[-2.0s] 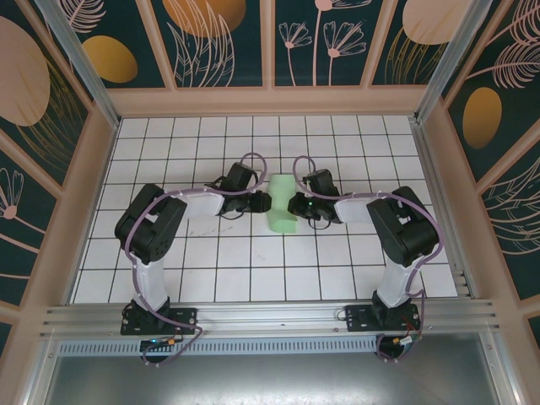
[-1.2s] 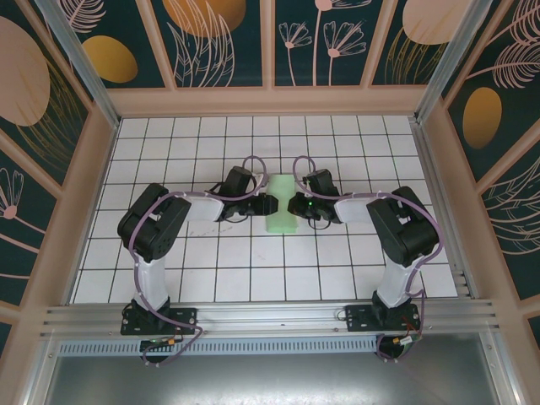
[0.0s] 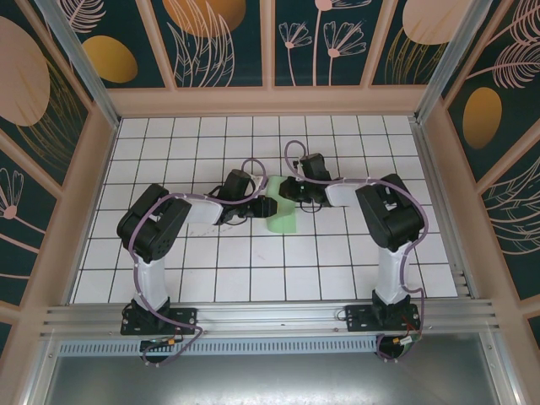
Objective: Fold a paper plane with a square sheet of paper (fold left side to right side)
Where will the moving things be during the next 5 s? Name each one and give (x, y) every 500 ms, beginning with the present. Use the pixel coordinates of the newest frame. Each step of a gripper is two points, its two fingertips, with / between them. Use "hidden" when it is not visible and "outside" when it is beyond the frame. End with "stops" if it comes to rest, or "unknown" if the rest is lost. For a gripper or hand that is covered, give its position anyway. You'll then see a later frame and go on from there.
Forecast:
robot's left gripper: (271, 208)/(277, 208) (269, 211)/(275, 212) (264, 222)/(270, 223) (273, 205)/(279, 206) (272, 213)/(277, 214) (270, 224)/(274, 226) (274, 219)/(279, 220) (274, 223)/(278, 224) (274, 225)/(279, 227) (275, 192)/(280, 192) (277, 193)/(283, 193)
robot's right gripper: (280, 191)/(282, 191) (283, 193)/(285, 194) (284, 193)/(286, 194) (284, 193)/(286, 193) (284, 193)/(286, 193) (284, 193)/(286, 193) (284, 193)/(286, 193) (284, 193)/(286, 193) (284, 192)/(286, 193) (285, 181)/(292, 183) (297, 194)/(309, 197)

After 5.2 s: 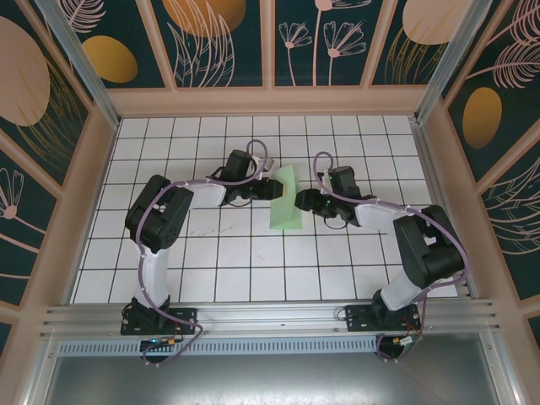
robot's right gripper: (296, 201)/(308, 205) (292, 199)/(300, 203) (288, 199)/(297, 203) (294, 201)/(295, 201) (296, 203)/(297, 203) (297, 204)/(298, 205) (297, 205)/(297, 206) (295, 205)/(296, 205) (295, 205)/(296, 206) (293, 202)/(296, 203) (294, 200)/(297, 201)

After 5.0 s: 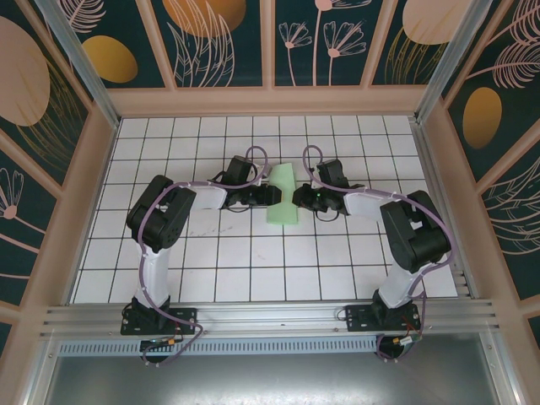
robot's left gripper: (275, 199)/(282, 198) (275, 199)/(282, 198) (275, 199)/(282, 198) (275, 199)/(282, 199) (275, 199)/(282, 199) (275, 199)/(282, 199) (274, 191)/(281, 191) (275, 184)/(282, 183) stops

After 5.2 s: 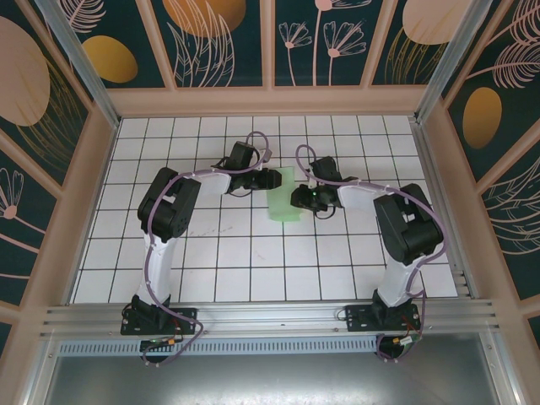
robot's left gripper: (273, 182)/(281, 181) (273, 182)/(281, 181) (273, 182)/(281, 181) (273, 182)/(281, 181) (273, 182)/(281, 181) (271, 174)/(279, 173) (274, 185)/(280, 184) (272, 190)/(278, 189) (268, 186)/(275, 184) (258, 176)/(264, 175) (279, 177)/(284, 177)

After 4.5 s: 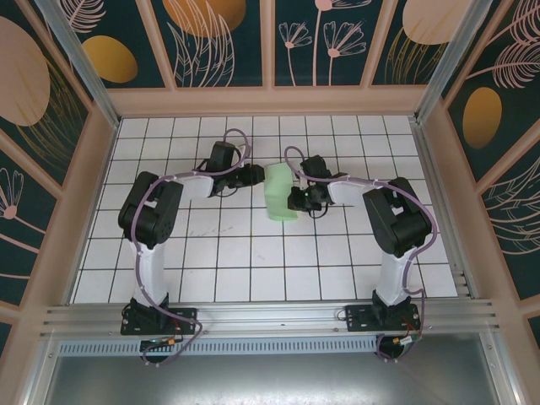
robot's left gripper: (258, 176)/(264, 175) (279, 177)/(284, 177) (273, 179)/(279, 178) (269, 175)/(276, 174) (264, 166)/(271, 165) (270, 167)/(277, 166) (276, 189)/(283, 188) stops
robot's right gripper: (291, 207)/(293, 207) (291, 207)/(293, 207) (291, 207)/(293, 207) (291, 207)/(293, 207) (291, 207)/(293, 207) (291, 207)/(293, 207) (291, 207)/(293, 207) (296, 200)/(298, 200) (288, 181)/(290, 182) stops

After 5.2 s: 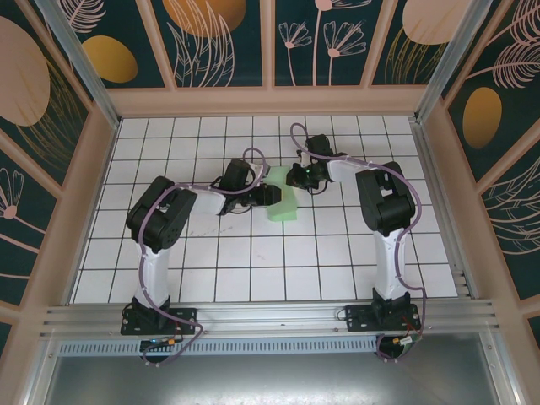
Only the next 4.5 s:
robot's left gripper: (276, 196)/(283, 196) (273, 206)/(280, 207) (268, 214)/(275, 215) (278, 198)/(284, 199) (279, 207)/(285, 209) (275, 218)/(280, 220) (275, 229)/(279, 231) (268, 201)/(273, 202) (274, 181)/(279, 181) (270, 184)/(275, 183)
robot's right gripper: (288, 184)/(290, 184) (288, 184)/(290, 184) (288, 184)/(290, 184) (288, 184)/(290, 184) (288, 184)/(290, 185) (288, 184)/(290, 185) (288, 184)/(290, 185) (289, 189)/(292, 190) (292, 183)/(300, 185) (297, 204)/(307, 207)

